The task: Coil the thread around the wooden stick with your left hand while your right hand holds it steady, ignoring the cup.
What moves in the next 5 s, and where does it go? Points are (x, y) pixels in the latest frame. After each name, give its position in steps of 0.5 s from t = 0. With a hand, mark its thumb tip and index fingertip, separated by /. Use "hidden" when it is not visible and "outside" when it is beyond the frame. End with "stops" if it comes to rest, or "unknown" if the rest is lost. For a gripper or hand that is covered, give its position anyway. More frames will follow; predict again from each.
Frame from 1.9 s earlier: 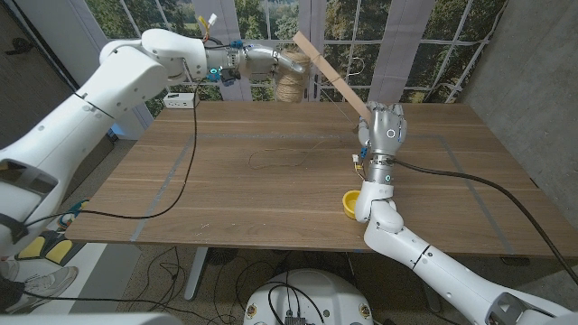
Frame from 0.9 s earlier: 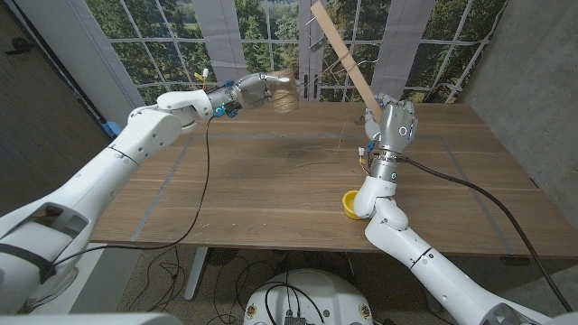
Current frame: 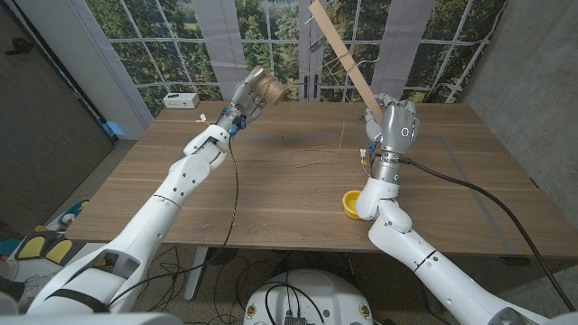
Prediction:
spool of brown twine: (269, 88) (267, 85) (264, 81) (264, 77) (265, 68) (269, 55) (270, 42) (272, 28) (284, 17) (298, 12) (305, 16)
wooden clip hanger: (346, 65) (339, 70) (331, 73) (322, 78) (311, 87) (302, 97) (302, 104) (303, 108) (302, 111) (299, 110) (300, 106)
left robot hand: (265, 72)/(270, 75) (259, 68)/(267, 72) (254, 63)/(264, 69) (257, 57)/(265, 64) (260, 48)/(269, 55) (269, 34)/(274, 42) (272, 20)/(276, 30) (276, 4)/(279, 16) (287, 0)/(291, 5) (303, 0)/(304, 2) (314, 0)/(311, 6)
right robot hand: (369, 109)/(378, 98) (364, 111)/(371, 100) (359, 112)/(366, 102) (356, 115)/(362, 105) (347, 120)/(353, 109) (340, 126)/(344, 114) (340, 130)/(343, 119) (340, 133)/(342, 122) (339, 134)/(341, 123) (337, 132)/(339, 121) (338, 128)/(340, 116)

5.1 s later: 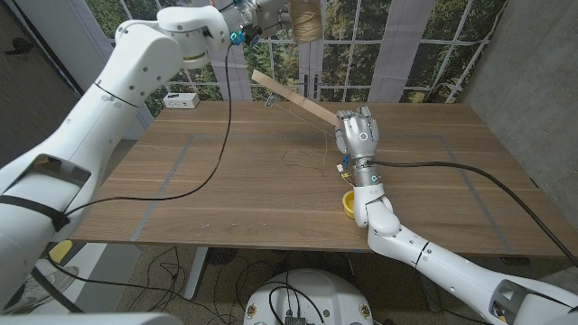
spool of brown twine: (306, 17) (302, 32) (299, 47) (298, 64) (297, 81) (292, 93) (281, 96) (271, 100) (266, 100) stops
wooden clip hanger: (301, 105) (307, 98) (312, 91) (316, 86) (320, 81) (323, 79) (325, 80) (326, 81) (323, 85) (318, 92) (316, 103)
left robot hand: (316, 0)/(312, 7) (315, 19)/(308, 19) (313, 37)/(305, 31) (310, 52)/(303, 49) (306, 67)/(302, 66) (298, 78)/(296, 79) (283, 81)/(286, 84) (269, 84)/(275, 89) (267, 86)/(269, 89) (273, 87)/(265, 86) (278, 93)/(263, 88)
right robot hand: (339, 127)/(340, 116) (342, 123)/(346, 111) (345, 119)/(350, 107) (347, 116)/(352, 104) (349, 113)/(354, 102) (351, 112)/(357, 100) (354, 111)/(359, 99) (356, 110)/(361, 99) (354, 113)/(359, 100) (350, 117)/(353, 102) (349, 121)/(350, 107)

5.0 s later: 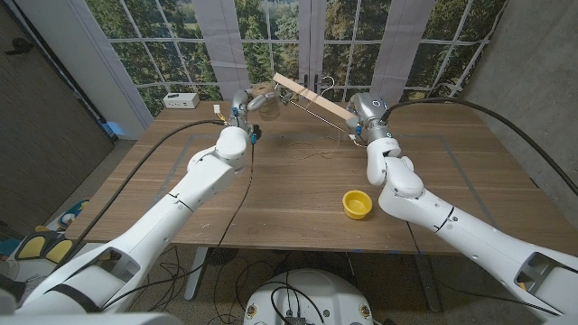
spool of brown twine: (266, 102) (267, 112) (265, 122) (264, 131) (267, 138) (270, 145) (272, 151) stops
wooden clip hanger: (316, 103) (316, 114) (315, 125) (314, 135) (316, 142) (317, 145) stops
left robot hand: (278, 93)/(263, 88) (278, 105)/(261, 100) (275, 116)/(259, 111) (275, 126)/(258, 121) (279, 134)/(259, 128) (280, 140)/(263, 130) (285, 139)/(271, 123) (288, 127)/(271, 108) (281, 110)/(267, 92) (271, 93)/(261, 76) (266, 83)/(258, 67)
right robot hand: (349, 121)/(350, 107) (349, 128)/(348, 112) (347, 135)/(345, 120) (343, 142)/(342, 127) (340, 151)/(341, 132) (339, 155)/(341, 134) (336, 151)/(341, 132) (326, 140)/(338, 122) (329, 125)/(340, 112) (337, 109)/(343, 102) (341, 100)/(345, 96)

